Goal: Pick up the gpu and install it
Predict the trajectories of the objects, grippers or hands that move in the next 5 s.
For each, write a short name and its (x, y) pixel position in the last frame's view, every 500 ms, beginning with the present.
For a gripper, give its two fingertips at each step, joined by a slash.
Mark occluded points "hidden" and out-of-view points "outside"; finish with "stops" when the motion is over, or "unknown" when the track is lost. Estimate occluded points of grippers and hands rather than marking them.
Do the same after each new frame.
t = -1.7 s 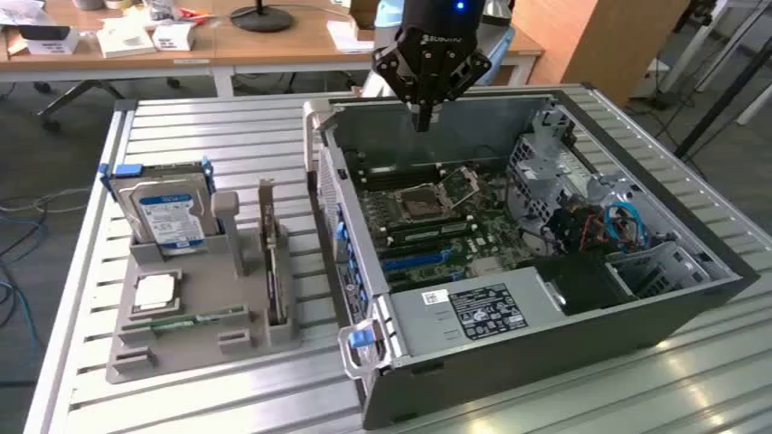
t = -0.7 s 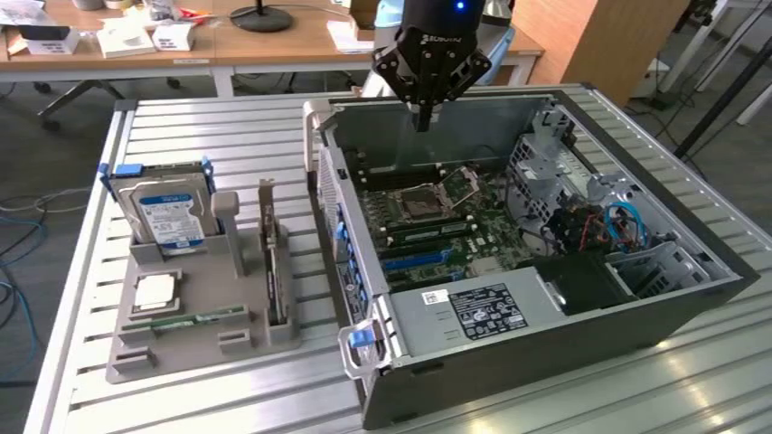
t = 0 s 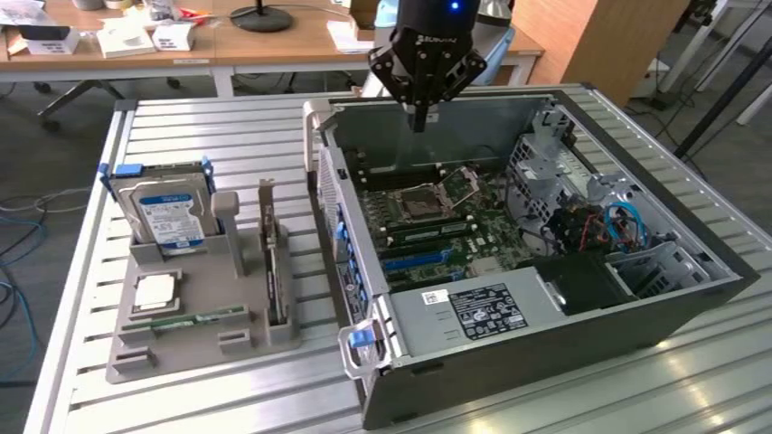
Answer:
gripper: (415, 131)/(415, 131) (408, 132)/(407, 132) (398, 133)/(398, 133) (387, 134)/(387, 134) (374, 136)/(374, 136) (360, 137)/(360, 137) (346, 139)/(346, 139) (331, 141)/(331, 141) (315, 143)/(315, 143) (298, 145)/(298, 145) (283, 147)/(282, 147)

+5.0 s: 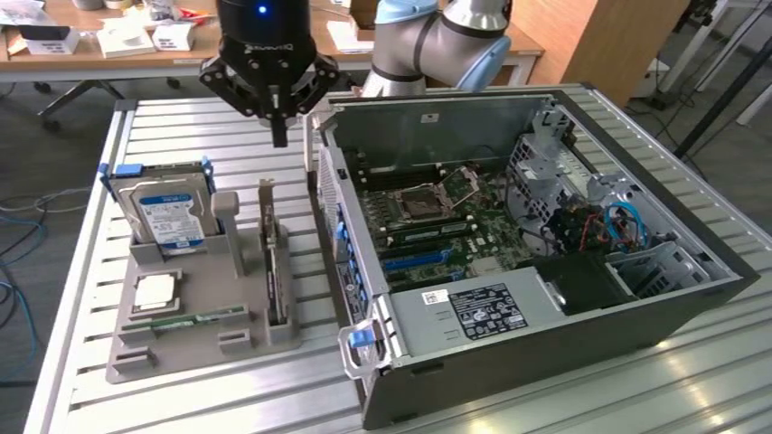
gripper: (283, 147)/(282, 147) (270, 148)/(269, 148) (261, 149)/(261, 149) (261, 149)/(261, 149) (260, 153)/(260, 154) (260, 159)/(259, 159) (259, 165)/(259, 165) (258, 172)/(257, 172) (257, 179)/(257, 179) (258, 185)/(258, 185) (258, 192)/(258, 192)

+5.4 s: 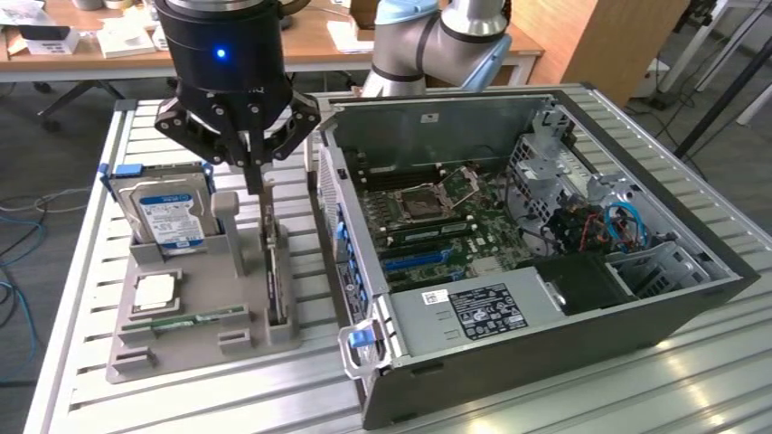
gripper: (258, 193)/(258, 193) (258, 193)/(258, 193) (258, 193)/(258, 193) (258, 193)/(258, 193) (263, 193)/(254, 194) (271, 192)/(245, 194) (275, 192)/(241, 194) (275, 197)/(242, 200) (276, 203)/(244, 206) (277, 209)/(245, 212) (277, 215)/(246, 218)

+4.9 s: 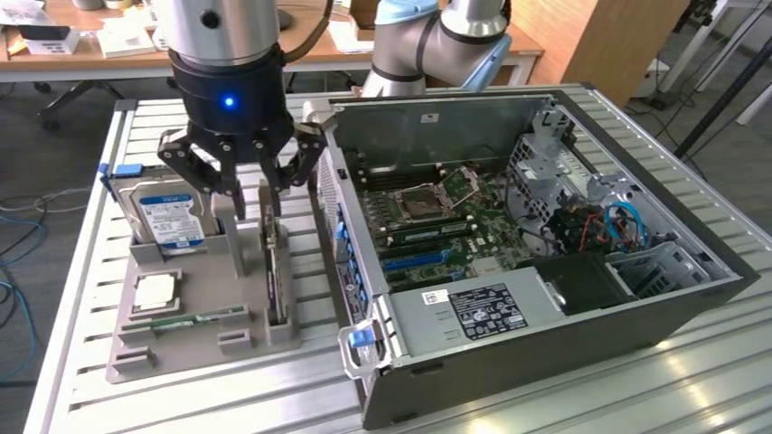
gripper: (277, 214)/(246, 217) (278, 220)/(247, 223) (278, 225)/(248, 228) (279, 231)/(249, 234) (280, 236)/(250, 239) (280, 241)/(251, 244) (281, 244)/(252, 247) (281, 246)/(252, 249) stops

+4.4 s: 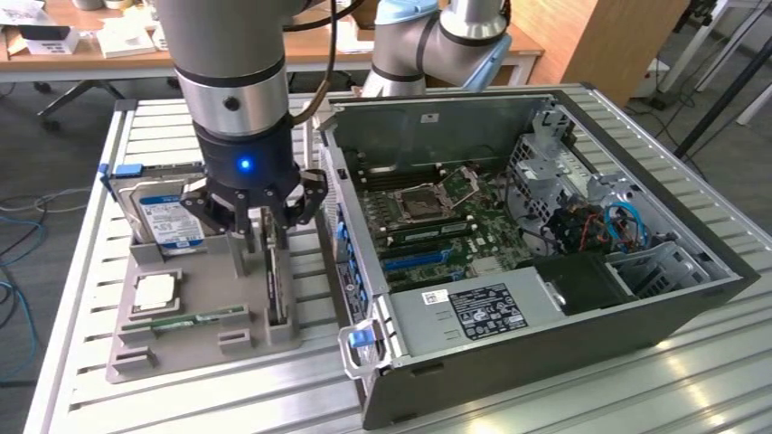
gripper: (284, 247)/(256, 250) (285, 247)/(257, 250) (286, 252)/(258, 255) (286, 255)/(258, 258) (287, 258)/(259, 261) (287, 261)/(260, 264) (287, 264)/(260, 267) (287, 264)/(260, 267) (288, 266)/(261, 269) stops

